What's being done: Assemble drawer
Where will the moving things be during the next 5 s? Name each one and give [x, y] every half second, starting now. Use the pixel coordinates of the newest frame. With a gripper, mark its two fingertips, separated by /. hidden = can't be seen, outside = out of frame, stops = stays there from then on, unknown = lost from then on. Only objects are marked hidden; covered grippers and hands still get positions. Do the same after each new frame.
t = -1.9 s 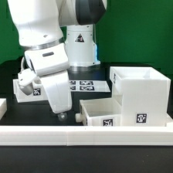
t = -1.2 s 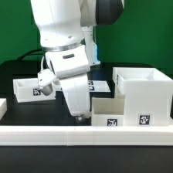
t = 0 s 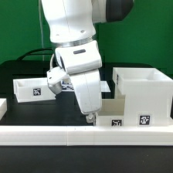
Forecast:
white drawer with knob: [112, 115] [123, 115] [130, 115] [133, 115] [135, 116] stops
gripper: [89, 119]/[84, 106] [97, 120]/[90, 107] [108, 121]/[100, 108] [112, 122]/[104, 108] [93, 119]/[86, 105] [70, 101]/[70, 93] [69, 98]/[69, 91] [58, 93]/[67, 87] [45, 84]/[62, 80] [42, 82]/[65, 79] [38, 77]/[60, 75]

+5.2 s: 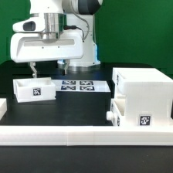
white drawer with knob: [35, 89] [35, 89] [35, 89] [35, 89] [36, 89] [41, 88] [48, 85] [55, 81] [65, 81] [78, 85] [84, 88]
gripper: [38, 77]/[60, 75] [40, 81]/[62, 79] [38, 90]/[59, 88] [40, 91]/[58, 89] [48, 90]/[50, 90] [56, 88]/[58, 88] [69, 79]/[71, 79] [71, 78]/[73, 77] [74, 80]/[75, 80] [76, 83]/[77, 83] [78, 87]/[79, 87]

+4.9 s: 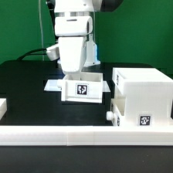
white drawer with knob: [82, 87] [89, 93] [92, 93] [95, 96] [97, 97] [99, 97] [103, 98] [108, 98] [109, 98] [109, 98] [111, 98]
gripper: [77, 86]/[78, 85] [81, 90]/[81, 89] [83, 90]/[83, 90] [86, 93]/[86, 93] [87, 94]/[87, 93] [91, 94]/[91, 93] [92, 94]/[92, 93] [97, 94]/[97, 94] [98, 95]/[97, 94] [100, 88]/[98, 80] [82, 67]/[81, 62]

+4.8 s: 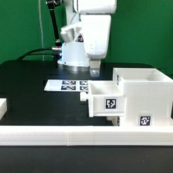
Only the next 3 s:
white drawer with knob: [109, 98] [113, 98] [117, 98] [124, 98] [137, 99] stops
gripper: [94, 75]/[93, 68] [67, 79]/[68, 71] [75, 94]/[75, 85] [94, 100]/[93, 89] [104, 101]/[103, 90] [83, 98]/[84, 87] [80, 97]/[81, 86]

